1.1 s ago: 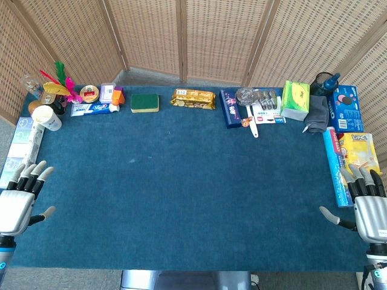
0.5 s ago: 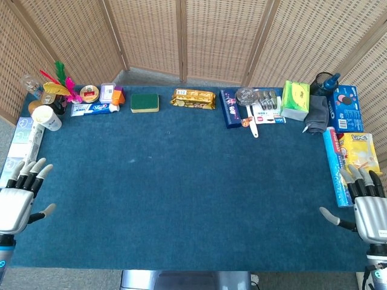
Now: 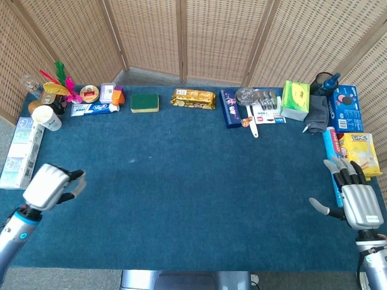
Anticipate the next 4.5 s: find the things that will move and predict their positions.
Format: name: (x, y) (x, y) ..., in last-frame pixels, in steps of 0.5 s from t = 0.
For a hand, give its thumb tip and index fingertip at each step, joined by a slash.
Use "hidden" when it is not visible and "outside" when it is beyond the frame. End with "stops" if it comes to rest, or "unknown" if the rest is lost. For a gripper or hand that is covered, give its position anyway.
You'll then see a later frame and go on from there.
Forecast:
left robot hand: (84, 183)/(83, 173) (134, 182)/(139, 176) (171, 191)/(178, 187) (184, 194)/(191, 189) (198, 197)/(204, 191) (202, 200)/(209, 193) (203, 201)/(211, 194) (210, 203)/(217, 195) (214, 203)/(222, 195) (218, 205)/(225, 197)
right robot hand: (311, 199)/(325, 161) (294, 182)/(295, 137) (289, 173)/(281, 125) (304, 181)/(286, 127) (302, 199)/(278, 137) (287, 205)/(264, 144) (281, 214)/(256, 154) (271, 217)/(246, 157) (265, 217)/(239, 157) (253, 219)/(227, 160)

